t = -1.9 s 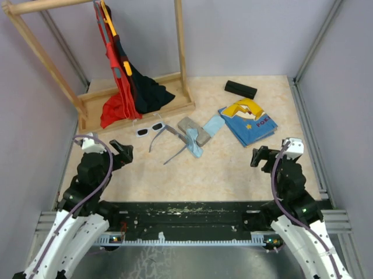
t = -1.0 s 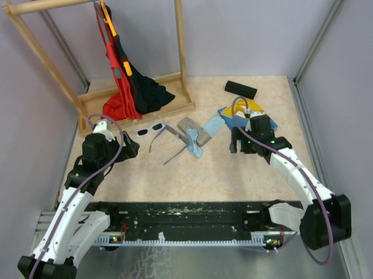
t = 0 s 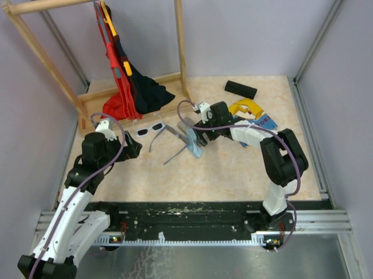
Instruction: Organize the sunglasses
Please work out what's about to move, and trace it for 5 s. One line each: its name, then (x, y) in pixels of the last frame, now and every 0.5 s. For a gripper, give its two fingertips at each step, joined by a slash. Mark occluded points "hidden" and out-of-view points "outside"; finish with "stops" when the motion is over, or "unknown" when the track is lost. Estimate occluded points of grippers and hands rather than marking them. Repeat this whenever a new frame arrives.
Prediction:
grey glasses case with green lining: (194, 131) (194, 131) (197, 125) (198, 129) (200, 134) (201, 136) (201, 137) (201, 137) (203, 133) (207, 142) (205, 162)
robot's right gripper: (198, 142)/(210, 132) (197, 144)/(207, 134) (199, 137)/(209, 129) (202, 137)/(212, 130) (201, 145)/(213, 136) (198, 139)/(210, 129) (193, 137)/(203, 128) (194, 139)/(203, 131) (195, 130)/(205, 121) (201, 139)/(212, 133) (200, 161)/(210, 161)

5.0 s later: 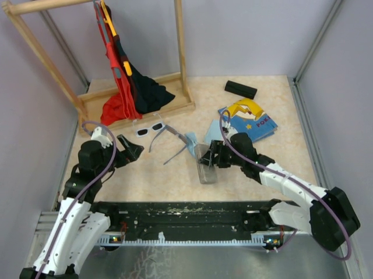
grey glasses case with green lining: (205, 164) (191, 151) (181, 129) (177, 131) (174, 132) (172, 131) (171, 129) (171, 128) (172, 123) (176, 111) (181, 111)
robot's left gripper: (128, 153)/(142, 147) (147, 141)/(155, 144) (154, 132)/(155, 145) (155, 124)/(155, 146) (165, 121)/(165, 144) (169, 121)/(169, 145) (168, 122)/(168, 146) (172, 121)/(172, 142) (171, 122)/(172, 137) (166, 108)/(174, 117) (164, 108)/(176, 115)
robot's right gripper: (200, 161)/(210, 161) (187, 148)/(195, 146) (181, 129)/(183, 119) (180, 138)/(175, 120) (173, 142)/(169, 124) (175, 141)/(170, 122) (174, 136)/(173, 119) (173, 136)/(171, 119) (173, 132)/(174, 116) (178, 113)/(187, 104) (181, 112)/(193, 106)

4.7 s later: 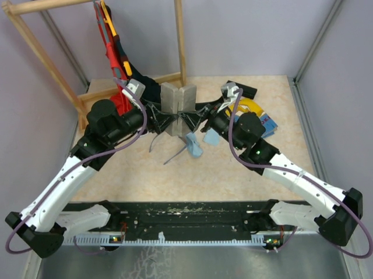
grey glasses case with green lining: (178, 109) (184, 113) (198, 121) (217, 138) (219, 154) (212, 163) (208, 168) (209, 171) stops
robot's left gripper: (165, 106)/(176, 113) (163, 108)/(175, 115) (143, 105)/(161, 115) (116, 125)/(138, 128) (111, 133)/(134, 135) (111, 135)/(133, 136) (113, 136)/(135, 138) (114, 138)/(135, 139) (114, 140)/(135, 140) (117, 142)/(138, 142) (125, 146)/(145, 145)
robot's right gripper: (180, 110)/(192, 104) (181, 112)/(193, 106) (196, 120)/(209, 113) (215, 143)/(227, 133) (215, 155)/(222, 144) (211, 164)/(215, 153) (210, 170)/(213, 160) (206, 178)/(211, 164) (194, 184)/(203, 168) (181, 186)/(195, 167) (188, 168)/(205, 154)

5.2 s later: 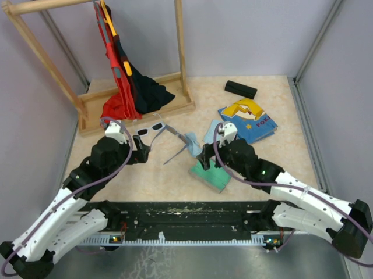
grey glasses case with green lining: (210, 173) (210, 173) (210, 173) (210, 173) (210, 173) (208, 174) (200, 175) (200, 175) (200, 175) (201, 175) (205, 176)
robot's left gripper: (129, 148)/(149, 147) (132, 155)/(152, 153) (132, 155)/(152, 151) (130, 151)/(150, 148) (129, 148)/(149, 147) (128, 148)/(149, 147) (128, 148)/(149, 147) (128, 148)/(148, 147) (129, 148)/(149, 147) (142, 154)/(159, 153) (155, 159)/(170, 159)
robot's right gripper: (197, 156)/(216, 147) (213, 152)/(232, 152) (216, 155)/(236, 155) (221, 160)/(240, 159) (219, 167)/(238, 165) (208, 176)/(226, 171) (197, 181)/(214, 175) (214, 165)/(233, 162) (210, 174)/(227, 169) (211, 172)/(219, 170) (215, 175)/(216, 175)

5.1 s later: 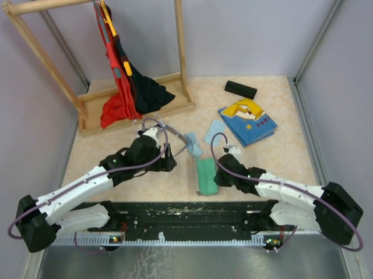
grey glasses case with green lining: (206, 176) (213, 166) (216, 167) (215, 165) (215, 164) (217, 164) (211, 167) (198, 169) (198, 170) (198, 170) (202, 167)
robot's left gripper: (160, 162)/(176, 163) (175, 167)/(193, 171) (186, 166)/(203, 172) (190, 171)/(205, 174) (195, 172)/(207, 173) (201, 169)/(203, 169) (194, 168)/(196, 168) (179, 171)/(180, 171) (179, 171)/(180, 171) (179, 171)/(181, 172) (177, 169)/(185, 171)
robot's right gripper: (215, 179)/(216, 179) (217, 176)/(218, 177) (219, 177)/(219, 178) (216, 175)/(217, 176) (217, 174)/(217, 175) (216, 176)/(217, 177) (216, 172)/(221, 178) (223, 170)/(231, 172) (211, 172)/(217, 172) (212, 169)/(215, 169) (217, 169)/(217, 169)

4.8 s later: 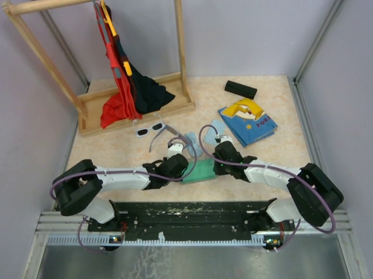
grey glasses case with green lining: (198, 170) (208, 162) (218, 155) (222, 154) (220, 156) (215, 156) (210, 157) (212, 153) (226, 145) (240, 140) (238, 144)
grey sunglasses: (170, 141) (170, 141) (170, 141) (170, 141) (164, 144) (153, 152) (141, 159) (136, 163) stops
robot's left gripper: (178, 171)/(181, 172) (173, 160)/(186, 162) (164, 153)/(177, 154) (175, 149)/(185, 152) (182, 151)/(183, 151) (182, 146)/(182, 146) (162, 156)/(162, 156) (146, 161)/(151, 160) (141, 150)/(156, 147) (180, 142)/(196, 143) (191, 143)/(199, 144)
robot's right gripper: (215, 169)/(215, 169) (225, 166)/(225, 166) (239, 157)/(239, 157) (243, 159)/(243, 159) (243, 159)/(243, 159) (242, 159)/(242, 159) (237, 160)/(238, 160) (223, 160)/(223, 160) (244, 152)/(245, 152) (258, 150)/(258, 150) (257, 154)/(257, 154)

